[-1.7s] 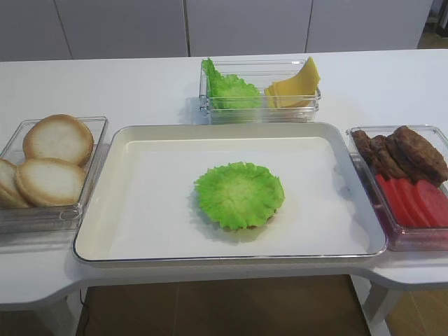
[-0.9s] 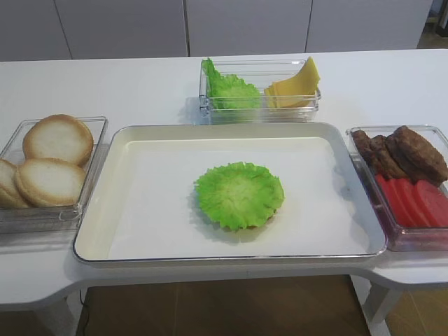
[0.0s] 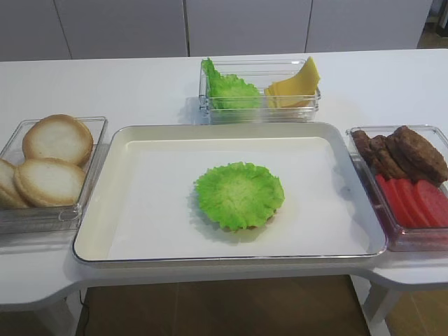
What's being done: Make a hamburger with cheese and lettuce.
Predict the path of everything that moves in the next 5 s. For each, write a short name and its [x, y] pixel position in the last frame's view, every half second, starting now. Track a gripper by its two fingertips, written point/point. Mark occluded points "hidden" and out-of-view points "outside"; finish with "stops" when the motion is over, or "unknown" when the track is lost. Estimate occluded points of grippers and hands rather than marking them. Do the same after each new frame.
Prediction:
red tomato slice: [396, 202] [396, 202] [396, 202] [396, 202] [396, 202] [396, 202] [396, 201] [395, 190] [399, 145] [403, 100] [356, 102]
robot's right gripper: outside outside outside [403, 158]/[434, 157] [373, 193]/[397, 191] [378, 196]/[391, 194] [383, 192]/[387, 192] [387, 186]/[390, 185] [408, 163]/[411, 162] [421, 85]/[424, 85] [333, 85]/[336, 84]

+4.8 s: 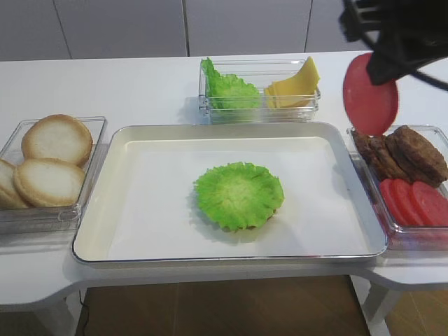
red tomato slice: [370, 94] [327, 118] [283, 141] [263, 156] [254, 164] [257, 163] [257, 159] [257, 165] [257, 165] [254, 170] [252, 174]
robot's right gripper: [373, 75]/[376, 75] [285, 107]/[288, 105] [265, 136]/[268, 134] [251, 144]/[253, 142] [243, 153]/[245, 151] [245, 152]/[247, 150] [245, 148]/[246, 145] [246, 154]/[247, 152] [245, 155]/[247, 153] [239, 162]/[246, 153] [234, 171]/[254, 146]

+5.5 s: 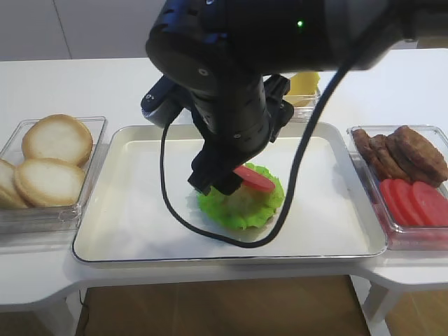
red tomato slice: [249, 177] [240, 193] stops
robot's right gripper: [235, 181]/[265, 140] [229, 200]/[264, 158] [234, 197]/[269, 157] [318, 111]/[363, 97] [446, 97]/outside outside outside outside outside outside outside

